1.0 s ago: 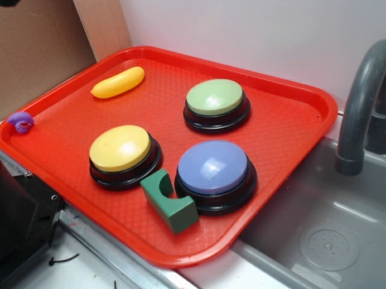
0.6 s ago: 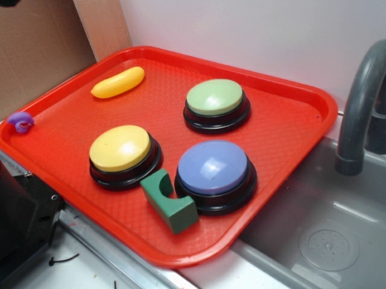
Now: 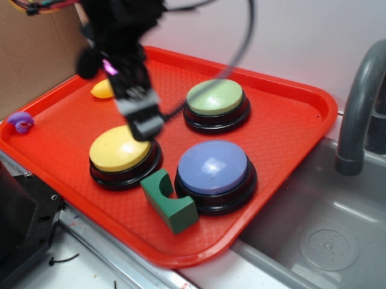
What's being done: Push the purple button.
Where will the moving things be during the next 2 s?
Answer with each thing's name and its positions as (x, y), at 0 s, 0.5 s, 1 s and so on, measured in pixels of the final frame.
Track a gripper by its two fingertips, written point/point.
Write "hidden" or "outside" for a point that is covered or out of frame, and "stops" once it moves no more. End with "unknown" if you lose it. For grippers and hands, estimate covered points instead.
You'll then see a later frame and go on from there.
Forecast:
robot's right gripper: (128, 84)/(147, 125) (185, 119)/(202, 159) (218, 149)/(234, 188) (192, 122)/(207, 161) (165, 94)/(177, 127)

